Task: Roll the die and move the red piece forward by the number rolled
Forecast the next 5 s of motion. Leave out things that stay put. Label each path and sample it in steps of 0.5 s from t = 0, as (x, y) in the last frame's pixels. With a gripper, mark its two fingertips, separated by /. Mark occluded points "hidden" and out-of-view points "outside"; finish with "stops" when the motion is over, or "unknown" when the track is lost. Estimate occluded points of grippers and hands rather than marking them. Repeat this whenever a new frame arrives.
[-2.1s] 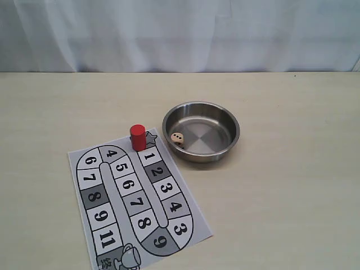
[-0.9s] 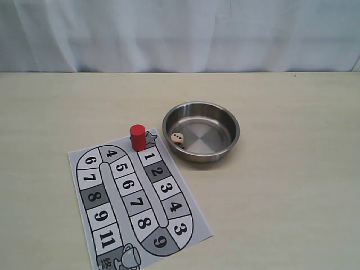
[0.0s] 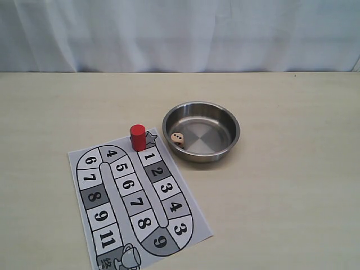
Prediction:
robot's right gripper: outside (327, 43)/(355, 43) (274, 81)/(300, 79) (223, 115)/(245, 108) (192, 112)/(209, 101) (190, 119)/(210, 117) (185, 115)/(206, 124) (179, 125)/(197, 139) (177, 124)/(195, 137) (171, 128)/(188, 141) (175, 133)/(187, 142)

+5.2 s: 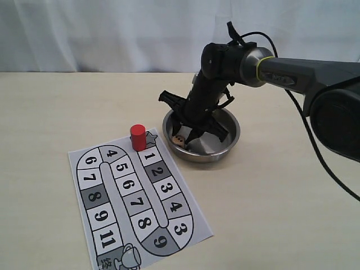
wooden die: (179, 142) (181, 144) (182, 145) (183, 145) (184, 146) (184, 146) (188, 142) (196, 134) (196, 134) (197, 134) (204, 125)
robot's right gripper: (175, 133)/(187, 142) (191, 116)/(193, 117) (185, 118)/(203, 127) (175, 136)/(196, 146) (176, 138)/(196, 149) (177, 141)/(194, 150) (179, 138)/(194, 146) (200, 122)/(202, 122) (187, 115)/(210, 122) (186, 130)/(208, 136) (190, 130)/(204, 133)

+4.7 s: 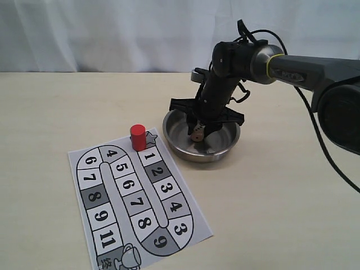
wooden die: (197, 134) (209, 120) (274, 121) hidden hidden (267, 164) (244, 171) stops
robot's right gripper: (190, 131)/(204, 135) (200, 120)/(215, 122) (256, 118)/(274, 113) (346, 142)/outside outside (280, 155)/(314, 162) (283, 156)/(317, 159) (265, 156)/(286, 155) (261, 174)/(263, 173) (258, 184)/(260, 184) (254, 155)/(256, 154)

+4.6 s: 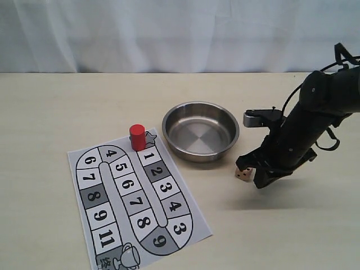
red cylindrical game piece: (138, 138) (138, 138) (138, 138) (138, 138) (138, 138) (138, 138) (139, 139) (141, 142) (143, 146) (143, 141) (157, 158)
robot's right gripper: (258, 184)/(259, 184) (246, 148)/(249, 148) (163, 123)/(186, 115) (136, 116)/(159, 110) (121, 129)/(144, 118) (122, 135)/(145, 124) (124, 138)/(145, 128) (127, 131)/(142, 124) (133, 144)/(147, 135) (132, 140)/(147, 132) (147, 158)/(161, 150)

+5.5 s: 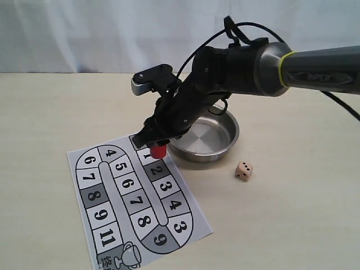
red cylindrical game piece: (157, 145) (162, 165) (164, 174) stops
robot's right gripper: (146, 144)/(161, 135) (151, 174)/(165, 162) (153, 178)/(167, 167) (152, 179)/(168, 167) (147, 170)/(168, 154) (181, 130)/(183, 129) (285, 125)/(287, 125) (294, 126)/(296, 126) (309, 123)/(311, 123) outside outside

